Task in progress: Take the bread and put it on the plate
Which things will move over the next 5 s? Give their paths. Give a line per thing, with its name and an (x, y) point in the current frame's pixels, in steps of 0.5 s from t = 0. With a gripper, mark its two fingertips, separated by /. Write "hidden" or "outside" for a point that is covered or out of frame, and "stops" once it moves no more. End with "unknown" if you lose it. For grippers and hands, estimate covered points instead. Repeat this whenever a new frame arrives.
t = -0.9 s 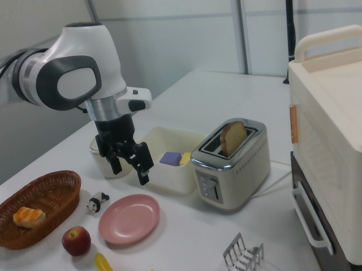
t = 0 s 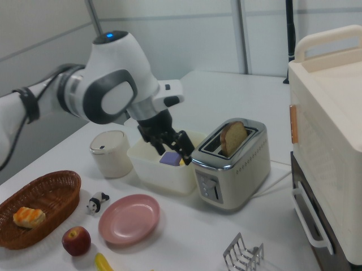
gripper: (189, 162)/(165, 154) (207, 157)/(185, 147) (210, 154)/(188, 144) (210, 154)/(188, 144) (210, 154)/(188, 144) (197, 160)/(176, 150) (174, 167)/(151, 157) (158, 171)/(134, 160) (158, 174)/(134, 163) stops

